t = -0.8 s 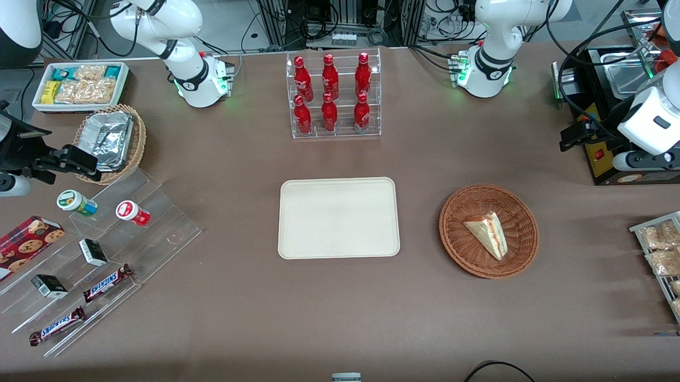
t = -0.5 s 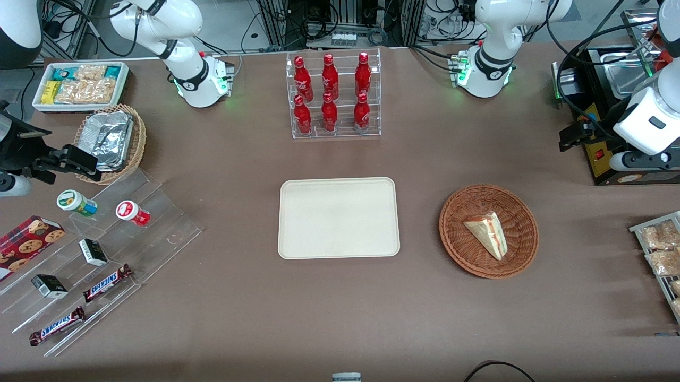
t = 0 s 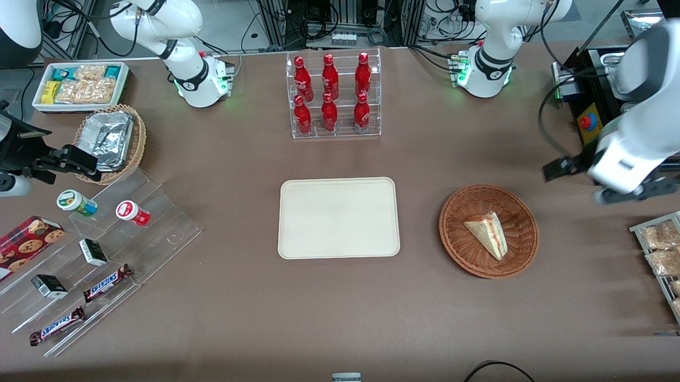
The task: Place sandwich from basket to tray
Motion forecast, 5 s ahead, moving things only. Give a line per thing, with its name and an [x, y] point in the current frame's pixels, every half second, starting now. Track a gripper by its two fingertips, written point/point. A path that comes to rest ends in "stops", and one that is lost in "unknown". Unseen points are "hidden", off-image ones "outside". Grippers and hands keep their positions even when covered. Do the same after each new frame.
triangular sandwich: [488, 233] [488, 233] [488, 233] [488, 233] [488, 233] [489, 232] [485, 224] [440, 215] [365, 213] [343, 212] [343, 213]
gripper: [544, 181]/[583, 173] [497, 215]/[525, 198] [485, 229]/[507, 210] [472, 231]/[493, 212] [476, 232]/[497, 213] [483, 229]/[492, 221] [494, 213]/[498, 210] [428, 191]/[433, 190] [363, 194]/[367, 193] [342, 197]/[346, 197] [342, 201]/[346, 201]

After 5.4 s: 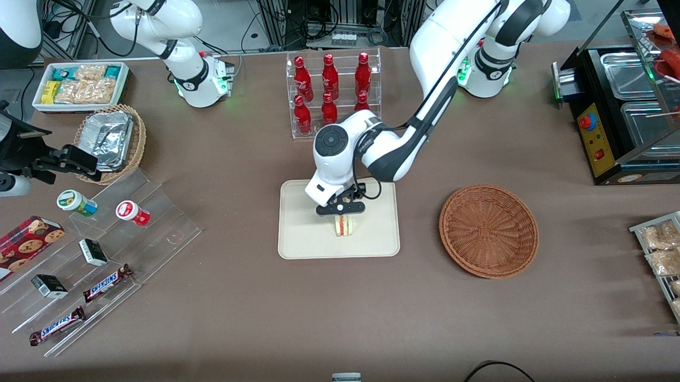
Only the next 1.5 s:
gripper: [334, 203]/[351, 202] [395, 174]/[431, 163] [501, 157]/[544, 149] [571, 137]/[617, 132]

